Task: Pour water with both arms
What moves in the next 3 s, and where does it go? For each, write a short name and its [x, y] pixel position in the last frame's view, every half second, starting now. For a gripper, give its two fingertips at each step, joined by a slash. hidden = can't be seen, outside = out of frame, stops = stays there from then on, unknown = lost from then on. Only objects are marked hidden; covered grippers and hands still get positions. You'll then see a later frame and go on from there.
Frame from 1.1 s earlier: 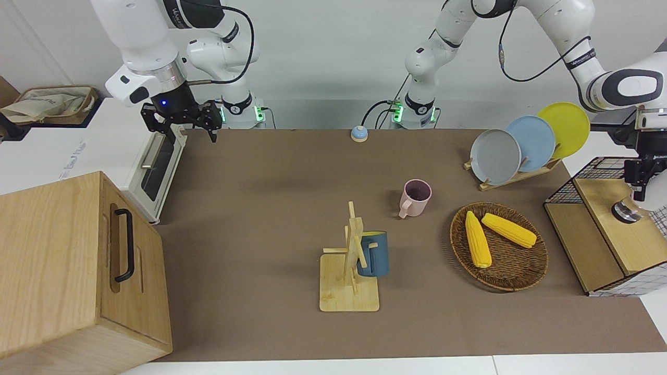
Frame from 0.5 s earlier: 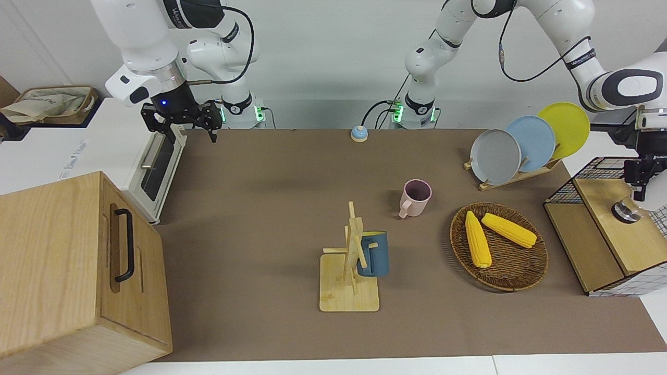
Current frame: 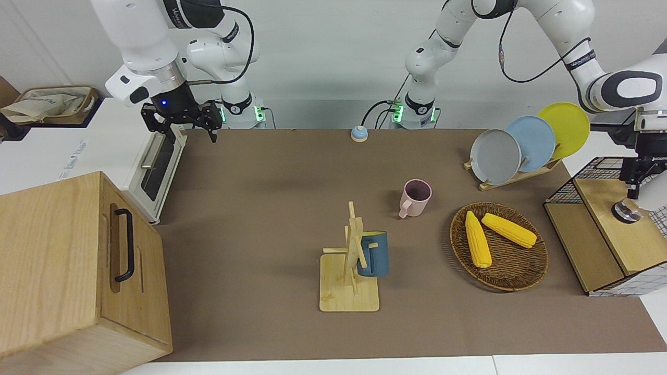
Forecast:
right gripper: [633, 199]/[663, 190] [629, 196]/[663, 188] [623, 181]/[657, 177] [609, 162]/[641, 162] [584, 144]/[615, 144] [543, 144]/[574, 140] [503, 151]/[540, 147]

